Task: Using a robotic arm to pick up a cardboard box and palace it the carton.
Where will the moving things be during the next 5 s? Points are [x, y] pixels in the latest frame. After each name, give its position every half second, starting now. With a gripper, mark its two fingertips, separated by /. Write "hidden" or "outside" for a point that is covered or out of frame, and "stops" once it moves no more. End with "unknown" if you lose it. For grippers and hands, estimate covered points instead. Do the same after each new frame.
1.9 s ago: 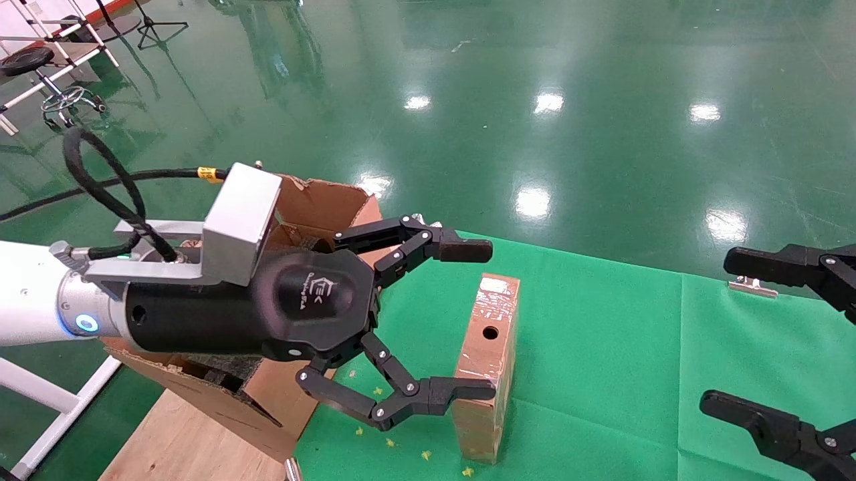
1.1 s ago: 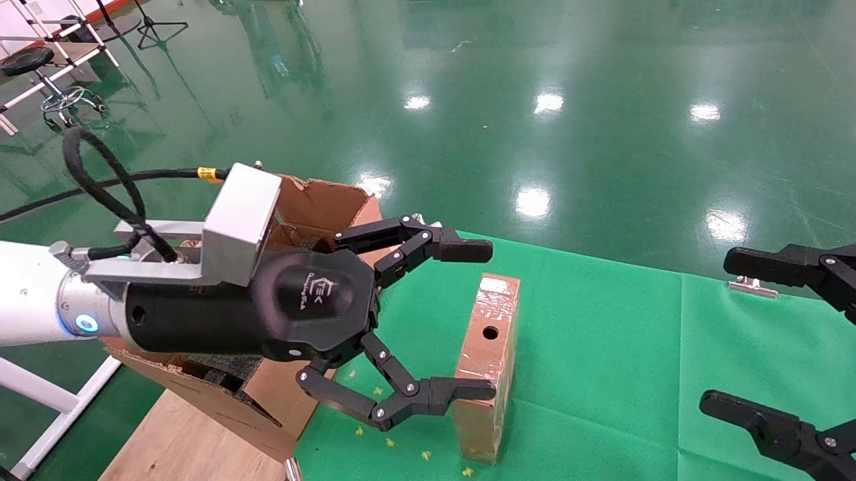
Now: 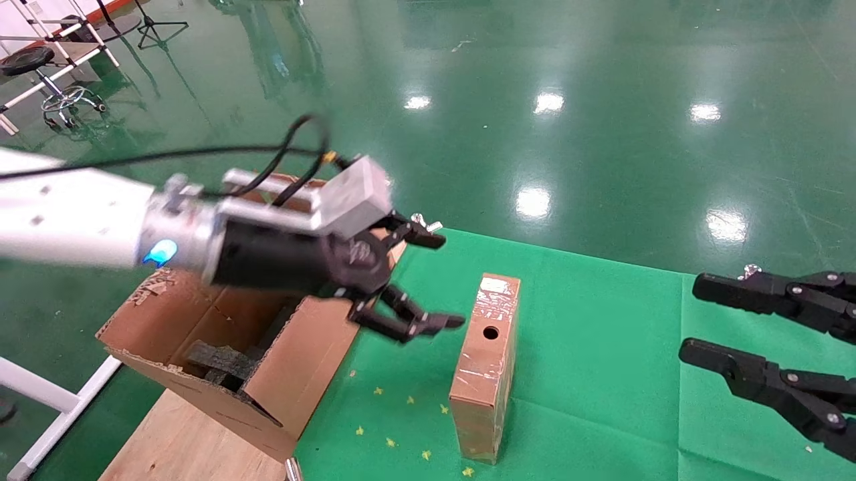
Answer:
small taped cardboard box: [487, 367] [487, 367] [489, 367] [486, 367] [486, 367] [480, 352] [450, 272] [421, 192] [304, 189] [206, 234] [218, 269]
robot's left gripper: [467, 319]/[455, 253] [517, 313]/[481, 267] [538, 363]/[493, 318] [532, 373]/[486, 328] [532, 366]/[486, 323] [530, 365]/[489, 327] [523, 354]/[497, 330] [463, 228]/[451, 218] [284, 126]/[274, 118] [227, 215]/[218, 209] [221, 234]/[212, 227]
robot's right gripper: [829, 398]/[840, 321] [821, 367]/[825, 343] [821, 358]/[822, 351] [821, 358]/[822, 351] [822, 358]/[823, 351] [822, 368]/[826, 342] [830, 398]/[841, 321] [852, 433]/outside outside stops

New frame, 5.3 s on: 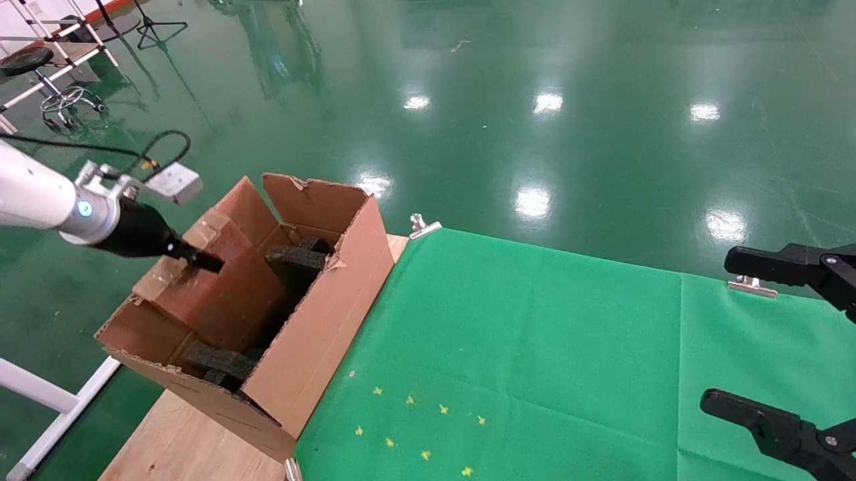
small taped cardboard box: [218, 285] [215, 298] [226, 313] [230, 318] [230, 319] [238, 319] [251, 327] [263, 338] stops
robot's left gripper: [218, 254]/[210, 249] [214, 269]/[207, 264] [231, 293]/[224, 289] [241, 303]/[234, 300] [243, 305]/[232, 299] [248, 300]/[226, 289] [273, 260]/[242, 243] [297, 243]/[266, 219] [347, 246]/[320, 219] [405, 256]/[383, 218] [454, 283]/[437, 224]

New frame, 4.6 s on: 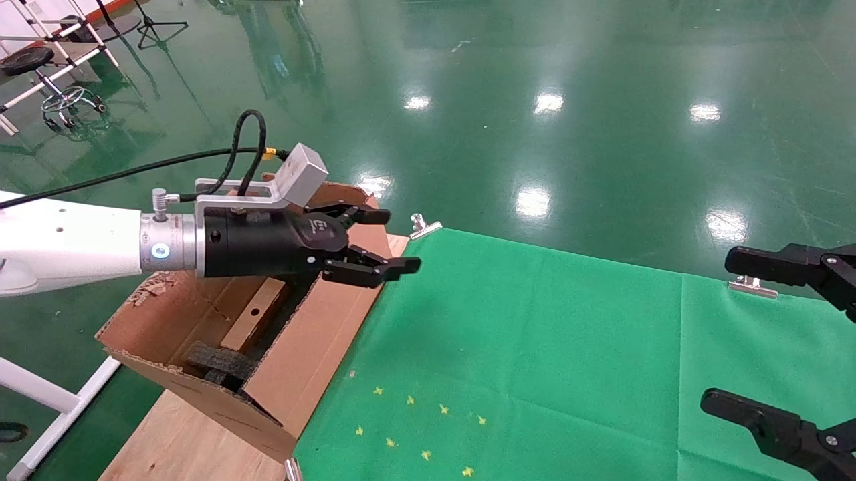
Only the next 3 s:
robot's left gripper: [416, 260]/[394, 219] [462, 292]/[447, 227] [487, 371]/[486, 260] [488, 392]/[490, 269] [487, 383]/[488, 265] stops

